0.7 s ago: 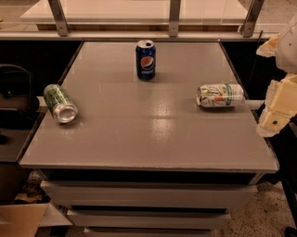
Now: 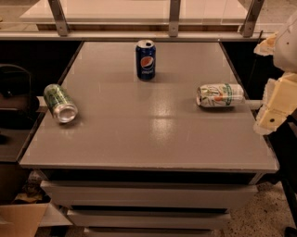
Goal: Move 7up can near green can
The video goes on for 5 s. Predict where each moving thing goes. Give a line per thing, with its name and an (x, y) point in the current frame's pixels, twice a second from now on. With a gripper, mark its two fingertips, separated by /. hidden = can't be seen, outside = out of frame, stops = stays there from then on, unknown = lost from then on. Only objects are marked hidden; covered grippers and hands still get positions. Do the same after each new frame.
white 7up can: (220, 95) (220, 95) (220, 95) (220, 95) (220, 95) (219, 93) (213, 89) (202, 87) (197, 86) (186, 88) (157, 92)
robot gripper: (261, 132)/(255, 51) (247, 126)/(232, 56) (234, 120)/(209, 61) (233, 114)/(208, 68) (227, 109)/(213, 82) (226, 104)/(214, 83) (221, 100)/(207, 79) (210, 98)/(198, 77) (205, 98)/(193, 76) (195, 98)/(180, 78) (170, 99)/(148, 83)

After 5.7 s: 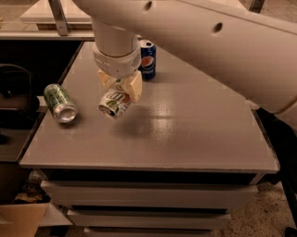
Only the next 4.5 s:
white 7up can: (118, 98) (106, 99) (94, 100) (86, 100) (88, 100) (90, 101) (89, 101) stops
green can: (60, 103) (59, 103) (58, 103) (57, 103) (58, 103) (58, 102) (56, 103) (50, 99) (47, 97) (47, 97)
robot gripper: (135, 100)/(105, 89) (123, 100)/(93, 89) (111, 99)/(81, 90) (103, 99)/(73, 90) (104, 100)/(74, 91) (105, 101)/(76, 91) (104, 101)/(75, 92) (118, 100)/(62, 88) (123, 96)/(58, 82) (123, 92)/(58, 77)

